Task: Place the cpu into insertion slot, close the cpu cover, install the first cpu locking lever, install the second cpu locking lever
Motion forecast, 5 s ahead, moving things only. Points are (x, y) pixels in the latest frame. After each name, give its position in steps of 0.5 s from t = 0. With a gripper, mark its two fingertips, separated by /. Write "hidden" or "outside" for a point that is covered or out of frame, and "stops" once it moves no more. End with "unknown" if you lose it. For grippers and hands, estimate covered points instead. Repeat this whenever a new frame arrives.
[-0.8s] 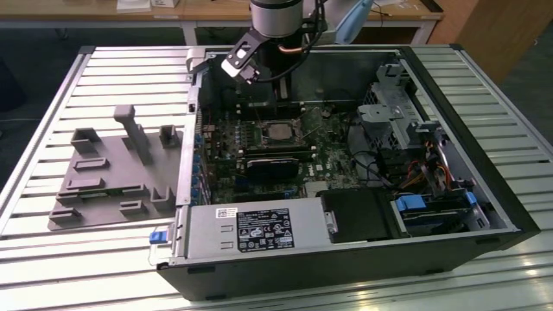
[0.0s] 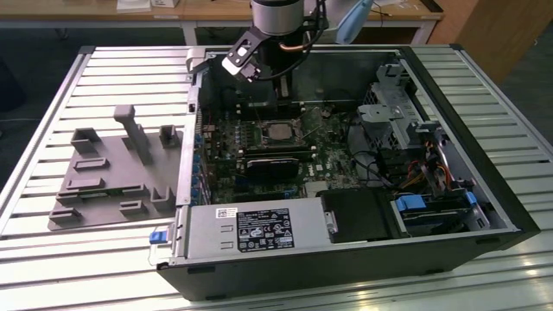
gripper: (283, 115)/(283, 114) (289, 114)/(289, 114) (298, 114)/(298, 114) (308, 113)/(308, 113) (318, 113)/(318, 113) (326, 113)/(326, 113) (328, 114)/(328, 114) (328, 116)/(328, 116) stops

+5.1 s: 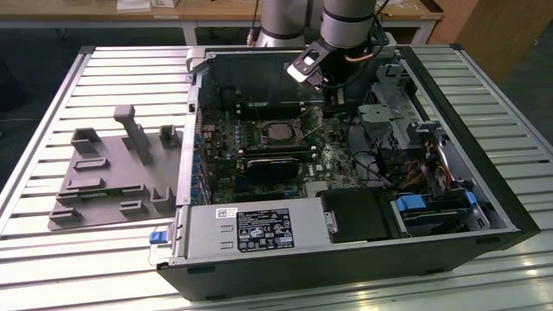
metal cpu locking lever: (313, 130) (311, 127) (310, 126) (309, 126) (306, 125) (303, 124) (301, 124) (299, 124) (297, 125) (295, 126) (293, 128)
gripper: (325, 120)/(325, 120) (318, 121)/(318, 121) (317, 121)/(317, 121) (315, 121)/(315, 121) (309, 121)/(309, 121) (303, 121)/(303, 121) (301, 121)/(301, 121) (300, 121)/(300, 121) (298, 122)/(298, 122) (296, 123)/(296, 123) (292, 124)/(292, 124)

